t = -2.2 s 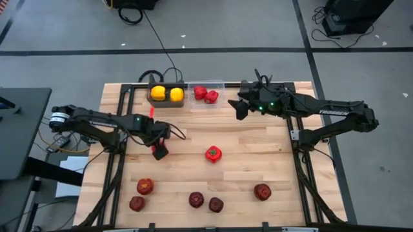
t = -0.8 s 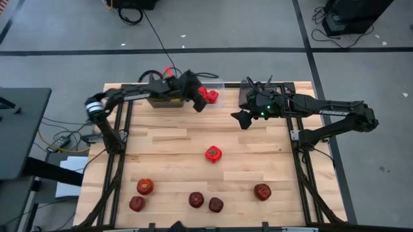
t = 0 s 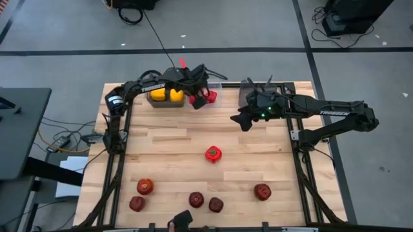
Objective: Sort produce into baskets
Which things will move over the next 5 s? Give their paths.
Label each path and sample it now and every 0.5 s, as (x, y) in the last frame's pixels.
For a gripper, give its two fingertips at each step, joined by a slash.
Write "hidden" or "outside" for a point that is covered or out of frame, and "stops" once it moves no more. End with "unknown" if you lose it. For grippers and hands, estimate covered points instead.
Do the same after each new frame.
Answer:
red bell pepper: (214, 154) (214, 154) (214, 154) (214, 154) (215, 144) (217, 112) (213, 87) (208, 74) (206, 85) stops
robot's left gripper: (193, 87)/(200, 100) (201, 106)/(203, 119) (218, 141)/(213, 156) (218, 146)/(212, 162) (217, 144)/(213, 156) (221, 106)/(220, 118) (210, 77)/(214, 89) (205, 70)/(213, 80) (203, 73)/(212, 83) (198, 73)/(207, 85) (180, 100)/(187, 115)
robot's right gripper: (231, 118)/(238, 111) (229, 119)/(237, 113) (230, 124)/(238, 119) (232, 131)/(240, 126) (239, 130)/(247, 125) (246, 119)/(254, 115) (244, 113)/(252, 109) (241, 110)/(250, 107) (240, 111)/(248, 108) (227, 117)/(234, 114) (204, 139)/(210, 135)

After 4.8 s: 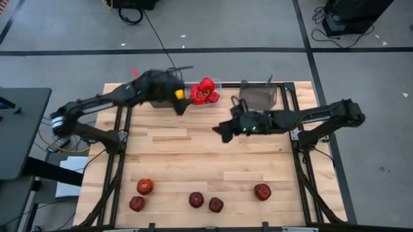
red-yellow apple: (145, 186) (145, 186) (145, 186) hidden hidden hidden (192, 168) (202, 164) (202, 161) (202, 159) (203, 163)
robot's left gripper: (187, 88)/(195, 100) (168, 119)/(171, 136) (149, 162)/(154, 177) (143, 176)/(149, 192) (148, 178)/(154, 191) (167, 168)/(174, 181) (196, 162)/(198, 179) (203, 153)/(205, 173) stops
robot's right gripper: (212, 129)/(219, 125) (199, 145)/(204, 141) (205, 159)/(209, 152) (214, 178)/(217, 168) (218, 183)/(221, 173) (220, 185)/(223, 175) (210, 177)/(211, 173) (207, 171)/(207, 167) (206, 166)/(204, 162) (205, 165)/(204, 161) (208, 168)/(207, 160)

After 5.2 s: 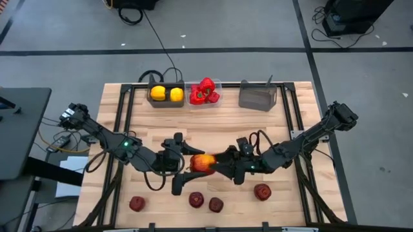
red-yellow apple: (203, 164) (202, 166) (204, 158) (204, 150) (203, 144) hidden hidden (251, 96) (254, 98) stops
robot's left gripper: (204, 153)/(205, 172) (204, 154)/(204, 174) (204, 146)/(205, 167) (204, 142)/(207, 164) (196, 128)/(204, 147) (188, 120)/(197, 136) (191, 112)/(197, 129) (185, 117)/(190, 132) (181, 120)/(185, 135) (162, 141)/(165, 156) (152, 159)/(156, 174)
robot's right gripper: (209, 163)/(209, 155) (205, 161)/(204, 152) (207, 161)/(202, 154) (205, 156)/(200, 151) (207, 137)/(212, 131) (229, 109)/(240, 105) (246, 97)/(259, 95) (243, 91)/(258, 90) (240, 88)/(252, 87) (215, 124)/(221, 117) (210, 158)/(213, 145)

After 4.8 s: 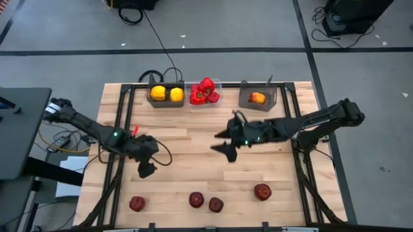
dark red apple: (137, 204) (137, 204) (137, 204) (137, 204) hidden hidden (176, 179) (198, 160) (204, 157) (200, 154) (200, 148)
robot's left gripper: (154, 154)/(157, 169) (150, 170)/(153, 179) (138, 193)/(141, 200) (134, 195)/(141, 207) (138, 201)/(147, 212) (148, 200)/(157, 208) (171, 176)/(178, 181) (191, 149)/(196, 158) (171, 122)/(178, 130) (173, 129)/(179, 137) (175, 132)/(182, 138)
robot's right gripper: (211, 148)/(215, 137) (203, 166)/(206, 154) (208, 176)/(213, 165) (209, 178)/(213, 167) (209, 177)/(213, 165) (209, 177)/(213, 165) (207, 177)/(212, 168) (204, 157)/(209, 153) (204, 157)/(212, 151) (206, 156)/(208, 143) (198, 155)/(204, 144)

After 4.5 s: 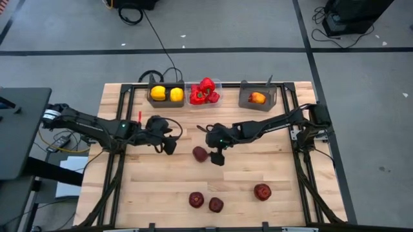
dark red apple: (200, 154) (200, 148) (200, 141) (201, 135) (232, 113) (263, 92) hidden hidden (267, 96) stops
dark red apple: (196, 200) (196, 200) (196, 200) (196, 200) (196, 200) (196, 200) (196, 200) (196, 200) (197, 200) (201, 196) (206, 186)
robot's left gripper: (173, 129)/(179, 137) (175, 132)/(182, 138) (175, 132)/(182, 138) (180, 125)/(187, 131) (198, 119)/(202, 128) (200, 120)/(204, 128) (201, 134)/(202, 146) (194, 172)/(191, 186) (197, 189)/(194, 204) (204, 191)/(202, 208) (208, 179)/(209, 194)
robot's right gripper: (206, 156)/(208, 143) (198, 155)/(204, 144) (198, 156)/(203, 146) (203, 138)/(206, 132) (241, 93)/(248, 89) (261, 93)/(272, 91) (254, 93)/(267, 91) (239, 111)/(251, 106) (236, 132)/(245, 124) (237, 141)/(247, 132) (236, 152)/(244, 143)

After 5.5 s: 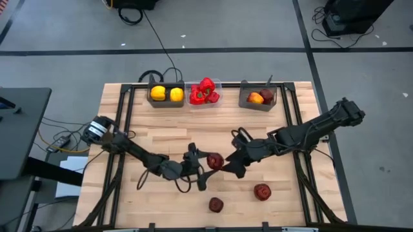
dark red apple: (215, 161) (218, 159) (219, 165) (223, 166) (228, 162) (233, 158) (232, 162) (226, 171) (222, 178) (220, 176) (217, 173)
robot's left gripper: (215, 154)/(220, 169) (219, 154)/(223, 168) (221, 159)/(224, 174) (226, 155)/(228, 171) (227, 153)/(230, 170) (223, 145)/(230, 164) (222, 155)/(227, 168) (221, 168)/(223, 180) (215, 167)/(217, 179) (217, 172)/(218, 181) (210, 167)/(211, 174)
robot's right gripper: (221, 169)/(226, 160) (222, 168)/(224, 153) (224, 163)/(228, 149) (223, 167)/(228, 157) (221, 171)/(226, 161) (222, 162)/(225, 156) (238, 153)/(244, 144) (240, 176)/(244, 164) (228, 182)/(231, 167) (226, 186)/(229, 173) (226, 177)/(227, 173)

